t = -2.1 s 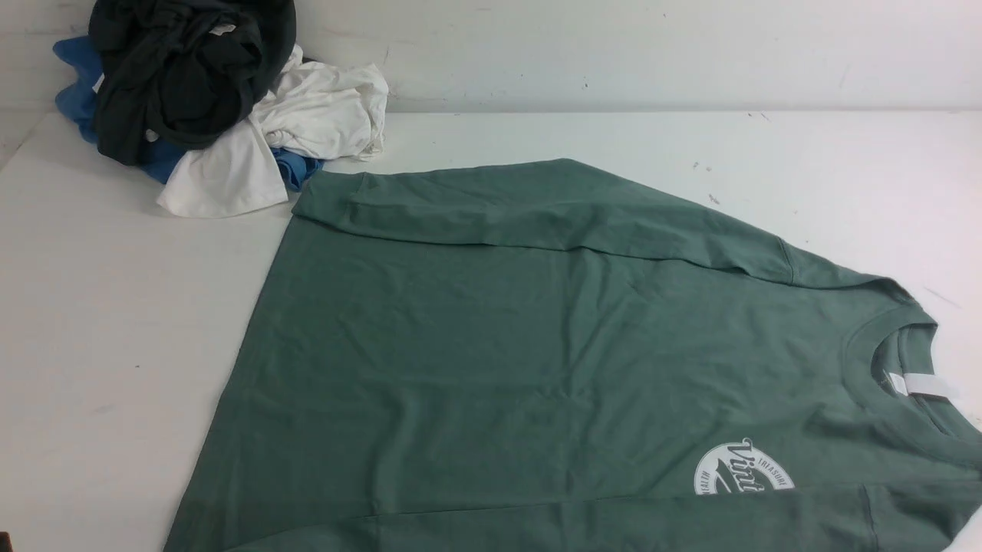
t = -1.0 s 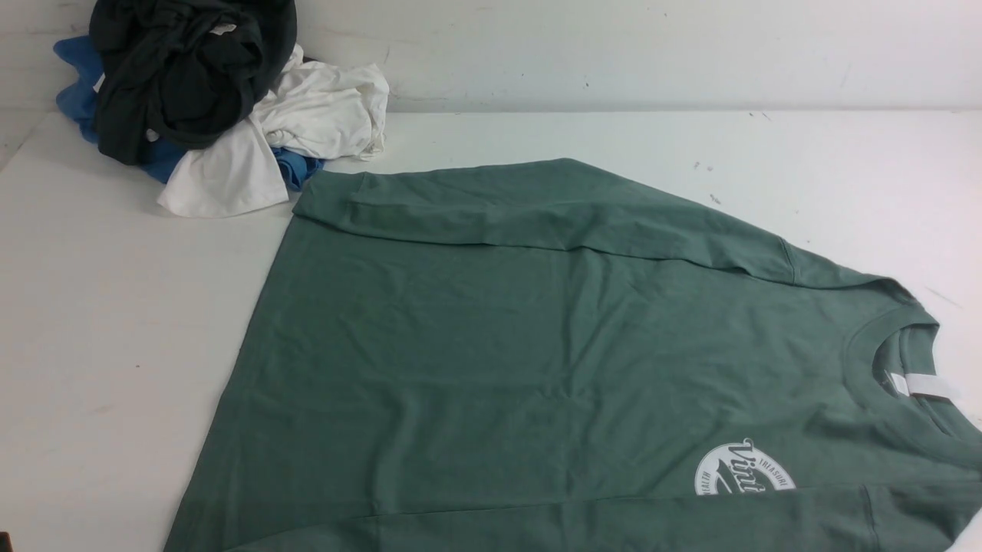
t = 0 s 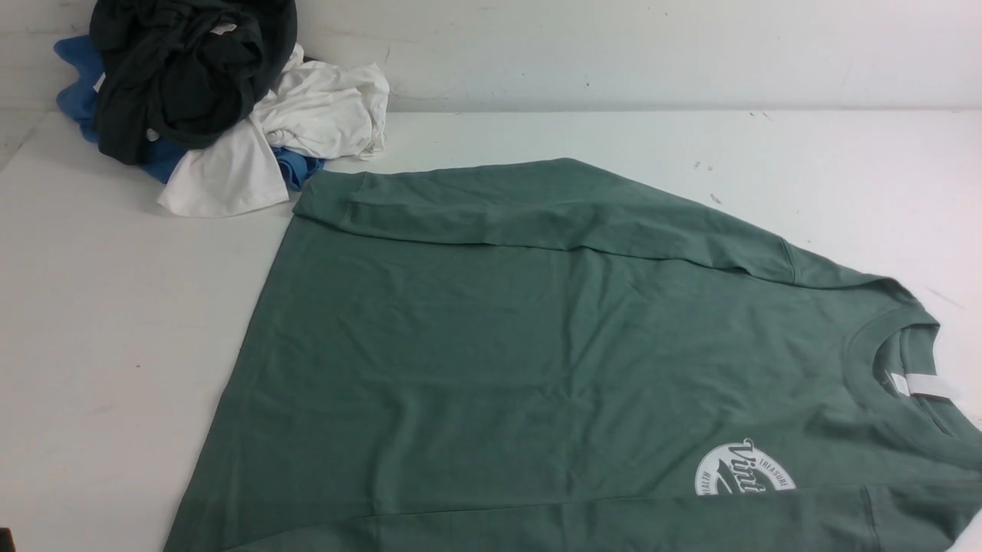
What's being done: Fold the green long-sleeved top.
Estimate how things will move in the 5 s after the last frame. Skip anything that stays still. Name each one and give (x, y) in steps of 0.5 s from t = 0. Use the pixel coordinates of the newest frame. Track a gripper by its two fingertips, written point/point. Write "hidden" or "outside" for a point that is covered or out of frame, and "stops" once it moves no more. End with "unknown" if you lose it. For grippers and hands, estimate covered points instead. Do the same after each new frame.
robot's left gripper: outside (35, 486)/(35, 486) (62, 466)/(62, 466) outside (115, 541)/outside outside outside outside (207, 386)/(208, 387) (224, 278)/(224, 279) (237, 305)/(237, 306)
robot's right gripper: outside outside outside outside (828, 495)/(828, 495) (841, 515)/(841, 515) (841, 516)/(841, 516) (841, 514)/(841, 514) (865, 478)/(865, 478) (881, 410)/(892, 406) (836, 453)/(880, 446)

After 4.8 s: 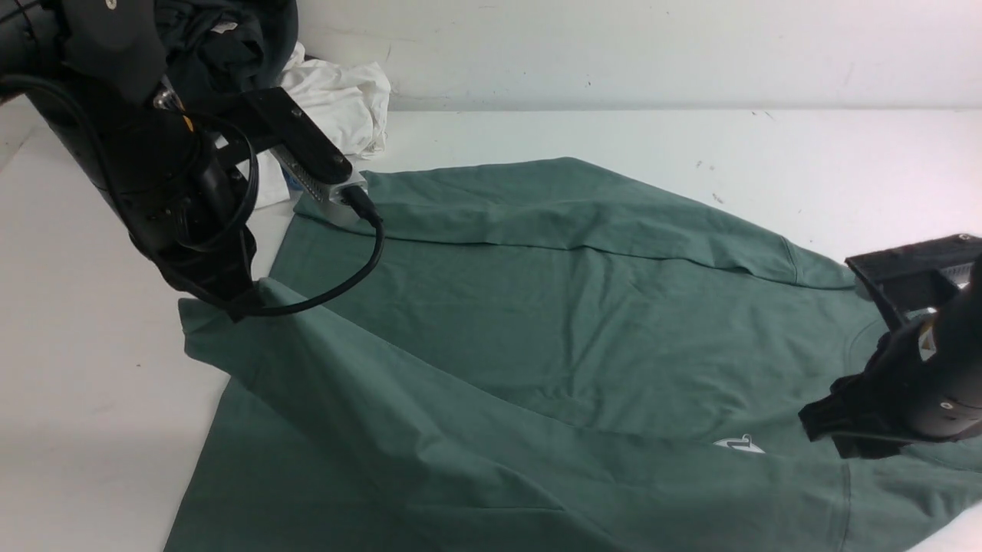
robot's left gripper: (233, 298)/(233, 299) (242, 317)/(243, 317) (245, 323)/(246, 324) (260, 292)/(260, 293) (301, 270)/(303, 271) (278, 188)/(326, 201) (316, 201)/(358, 209) (344, 208)/(380, 226) (360, 222)/(364, 223) (356, 197)/(357, 198) (353, 196)/(355, 197)
robot's right gripper: (843, 444)/(885, 435) (822, 474)/(863, 467) (847, 469)/(849, 469) (889, 425)/(891, 424) (901, 417)/(904, 417) (868, 330)/(905, 326) (832, 293)/(868, 287) stops

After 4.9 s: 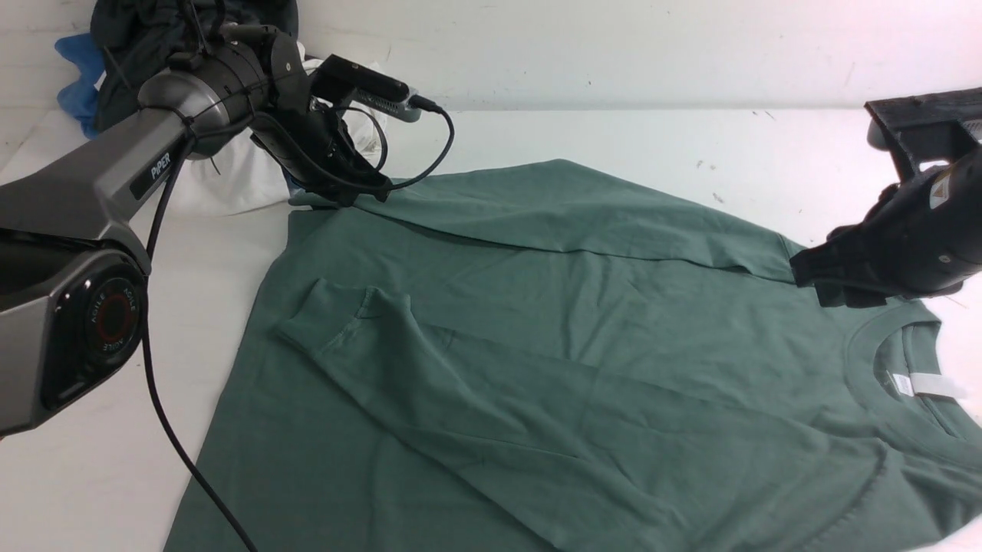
robot's left gripper: (354, 197)/(355, 197) (347, 205)/(365, 213) (352, 223)/(369, 230) (359, 218)/(359, 218) (333, 200)/(333, 200) (304, 185)/(305, 186) (275, 221)/(317, 223) (298, 215)/(326, 214) (309, 212)/(313, 212) (302, 198)/(311, 199) (297, 199)/(315, 201)

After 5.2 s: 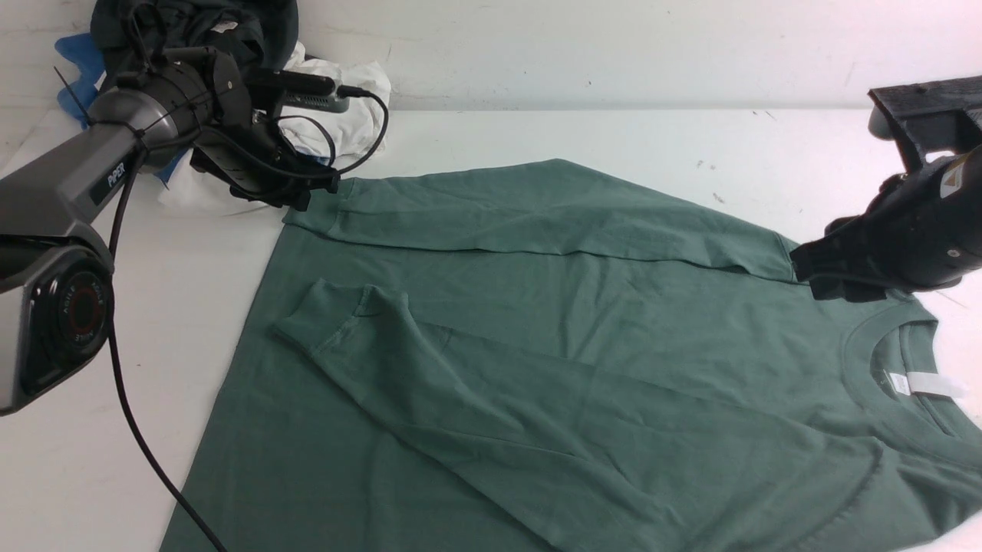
green long-sleeved top: (555, 380) (555, 380) (552, 380) (549, 382) (548, 389) (547, 393) (546, 396) (545, 399) (545, 400) (535, 405) (533, 406)
robot's left gripper: (290, 200)/(309, 203) (292, 217)/(308, 219) (297, 211)/(300, 211) (273, 195)/(276, 196) (248, 260)/(251, 261) (212, 373)/(215, 374) (200, 403)/(238, 417) outside outside outside outside
robot's right gripper: (819, 287)/(854, 281) (819, 287)/(854, 281) (819, 287)/(854, 281) (817, 281)/(852, 275) (860, 262)/(898, 256) (855, 252)/(893, 247) (824, 370)/(855, 353) outside/(843, 530) outside outside/(879, 526) outside

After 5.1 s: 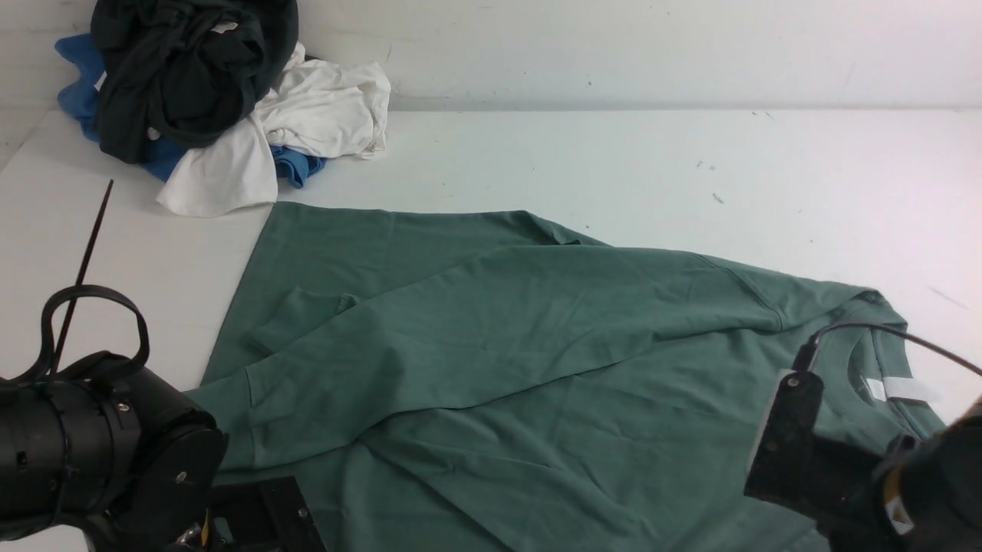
green long-sleeved top: (532, 406) (532, 406) (546, 365) (560, 324) (574, 282) (598, 307) (596, 305) (595, 305) (594, 305) (595, 305) (612, 304)
robot's left gripper: outside outside outside (182, 209)/(184, 212) (251, 144)/(252, 146) (278, 185)/(285, 193) (254, 172)/(289, 192) (355, 276)/(355, 276) (352, 310)/(352, 310) (354, 324)/(354, 324) (345, 255)/(345, 255)
robot's right gripper: outside outside/(815, 526) (894, 471)/(894, 469) (845, 290)/(846, 288) (815, 216)/(815, 215) (781, 232)/(786, 228) (845, 177)/(883, 165) (917, 302)/(965, 302) (925, 361)/outside (880, 363)/(933, 378) outside

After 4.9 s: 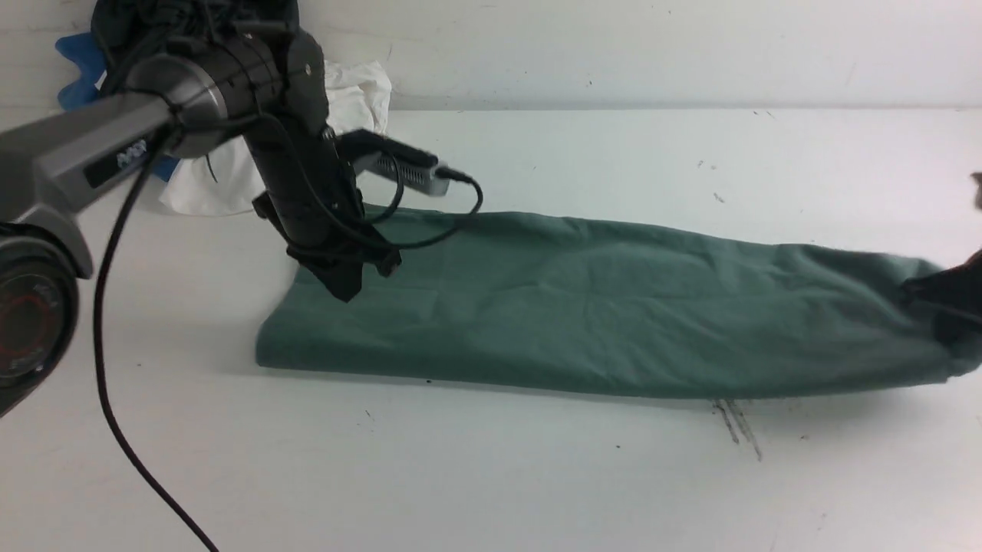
green long-sleeved top: (601, 305) (655, 302) (656, 306) (635, 315) (597, 313) (548, 304) stops
robot's left gripper: (351, 292)/(351, 292) (320, 161)/(320, 161) (319, 160)/(319, 160) (434, 199)/(434, 199) (503, 359)/(503, 359) (434, 342)/(434, 342) (320, 102)/(320, 102) (67, 430)/(67, 430) outside stops
robot's right gripper: (951, 335)/(958, 335) (963, 142)/(971, 141) (553, 220)/(566, 215) (685, 98)/(732, 78) (758, 285)/(759, 285) (671, 303)/(671, 303) (715, 63)/(715, 63) (866, 52)/(866, 52) (980, 178)/(980, 178) outside outside

